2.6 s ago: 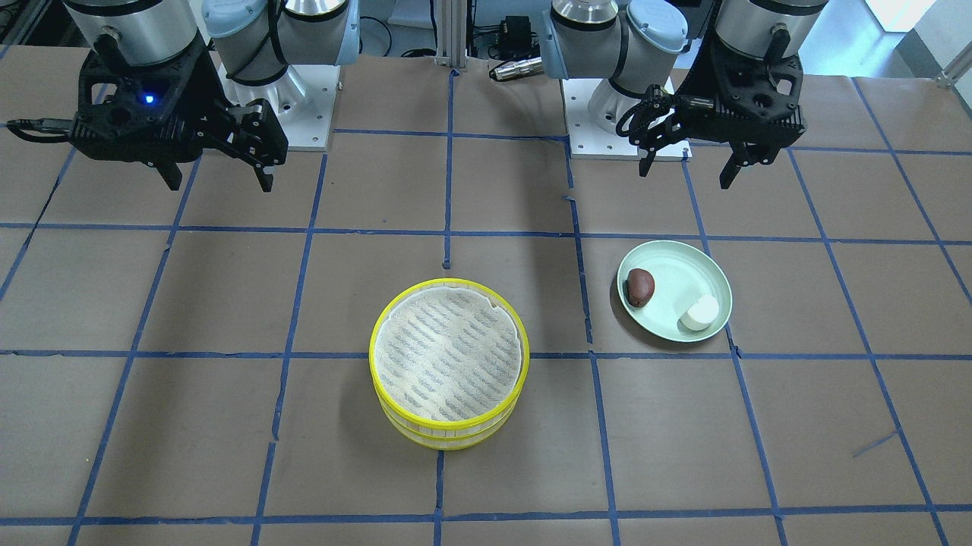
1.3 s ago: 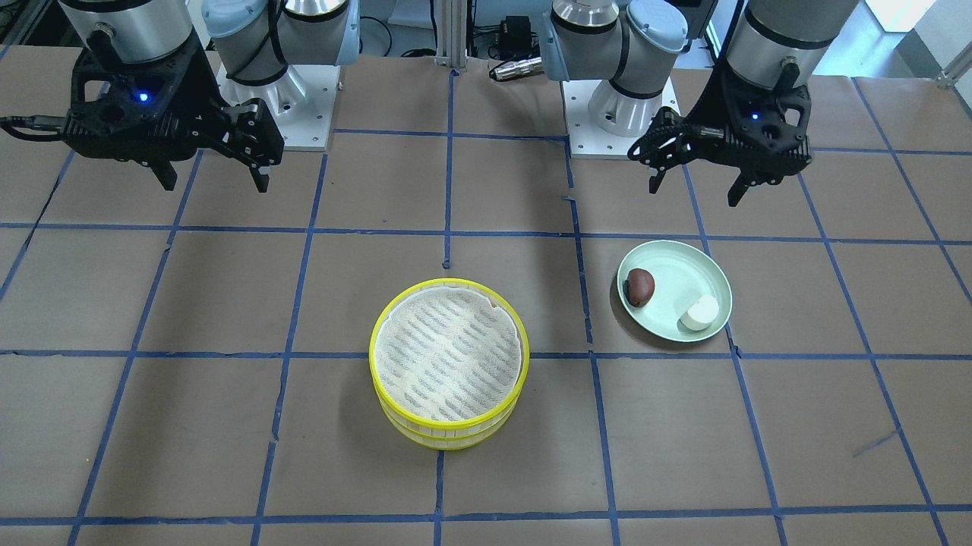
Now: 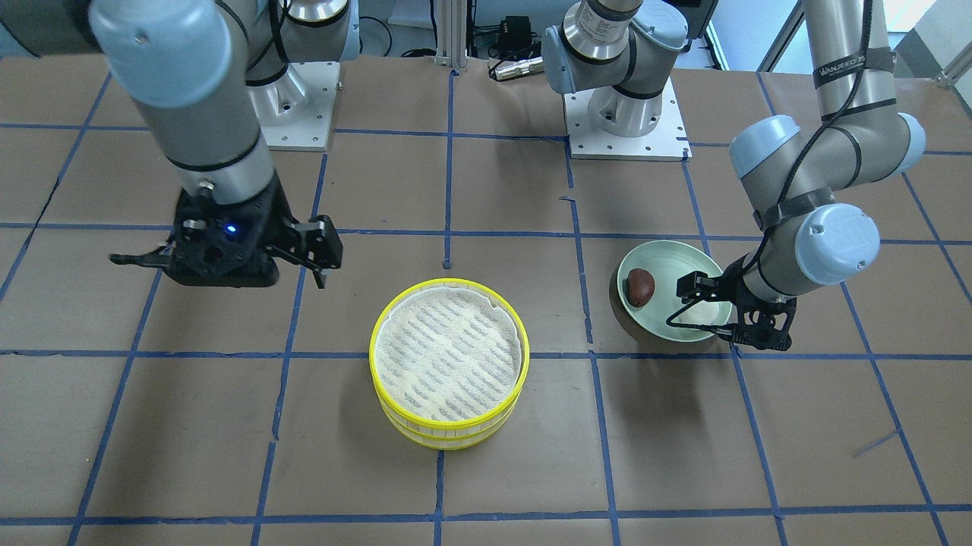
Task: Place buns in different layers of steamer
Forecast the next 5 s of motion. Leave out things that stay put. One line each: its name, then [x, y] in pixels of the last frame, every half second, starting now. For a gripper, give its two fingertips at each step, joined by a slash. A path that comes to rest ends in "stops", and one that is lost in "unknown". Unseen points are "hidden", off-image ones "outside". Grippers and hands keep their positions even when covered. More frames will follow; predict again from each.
yellow-rimmed steamer layer: [450, 358] [450, 358] [448, 354] [446, 346] [424, 340] [349, 336] [275, 333] [247, 332] [282, 337] [317, 341] [408, 357]
white bun: [699, 314] [699, 314] [708, 322] [725, 337] [711, 350] [621, 358] [530, 366] [483, 369] [494, 367] [506, 364] hidden
robot's left gripper: [738, 307]/[686, 298] [722, 310]/[674, 301] [712, 316]/[691, 313] [738, 328]/[733, 327] [717, 342]/[711, 342] [608, 370]/[602, 370] [501, 366]/[495, 367] [487, 357]/[464, 359] [532, 355]/[472, 356] [625, 342]/[567, 340] [676, 307]/[622, 303]
robot's right gripper: [317, 279]/[241, 278] [389, 342]/[324, 342] [407, 359]/[354, 362] [381, 360]/[374, 360] [342, 336]/[335, 336] [192, 343]/[185, 344] [149, 339]/[142, 340] [149, 337]/[142, 338] [151, 332]/[144, 332] [220, 334]/[213, 334] [339, 345]/[333, 344]

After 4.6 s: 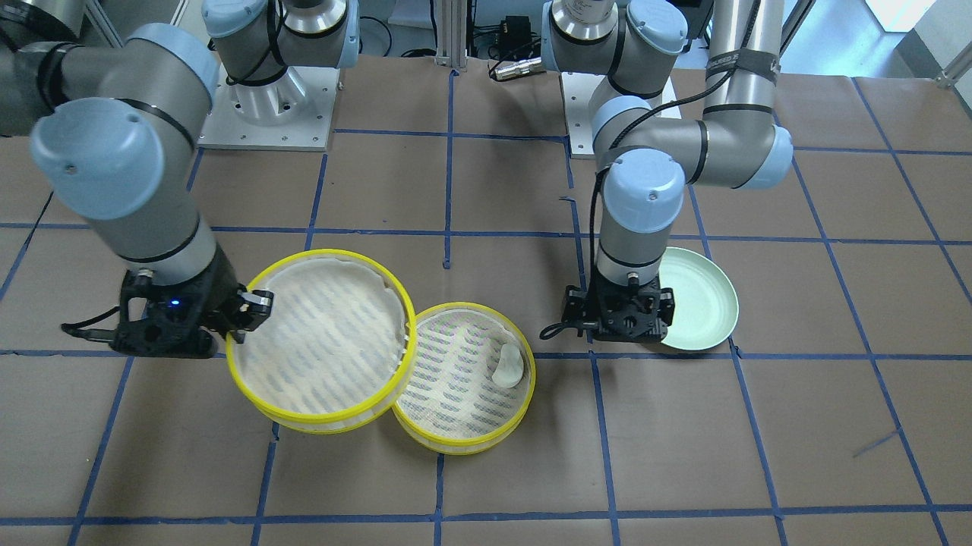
yellow-rimmed steamer layer: [322, 341] [423, 360] [456, 357] stops
brown bun: hidden hidden hidden hidden hidden hidden [676, 314] [634, 315] [587, 318] [526, 328] [464, 338]
robot's left gripper: [637, 336]/[580, 333] [676, 304]/[623, 299] [682, 299]/[632, 293] [669, 298]/[646, 295] [667, 305]/[663, 305] [685, 313]/[680, 313] [682, 313]/[676, 312] [650, 313]/[644, 312] [582, 311]/[576, 310] [499, 332]/[495, 331] [500, 348]/[452, 342]
robot's right gripper: [238, 335]/[232, 335] [350, 346]/[344, 346] [383, 343]/[377, 342] [388, 339]/[382, 338] [389, 349]/[384, 348] [389, 347]/[383, 346] [389, 345]/[383, 344] [393, 346]/[338, 342] [316, 277]/[243, 279] [262, 190]/[178, 194] [262, 182]/[179, 186]

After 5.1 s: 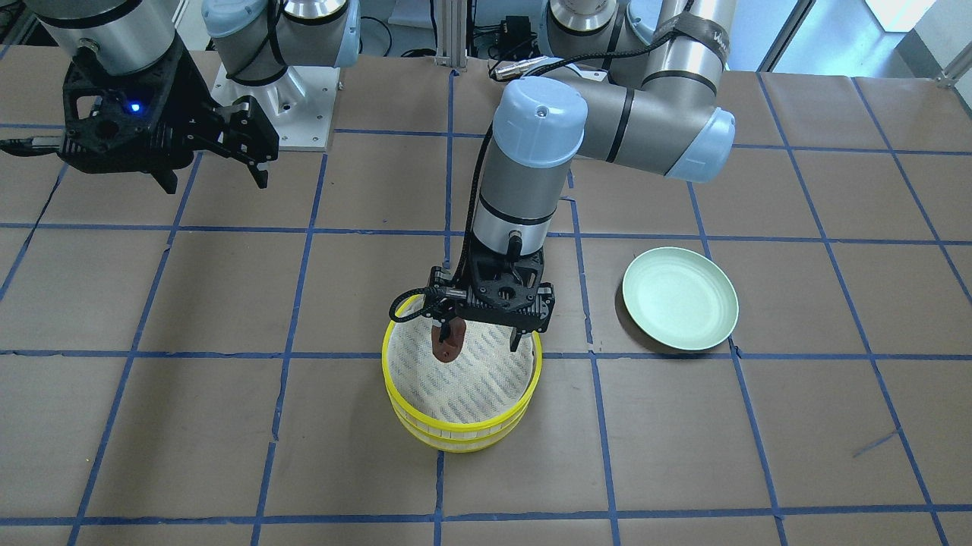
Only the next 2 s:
brown bun: [447, 341] [467, 358] [488, 375] [506, 390] [506, 390]
robot's left gripper: [507, 347]/[446, 339] [513, 343]/[449, 334] [552, 344]/[483, 332] [664, 274]/[589, 260] [710, 195]/[636, 185]

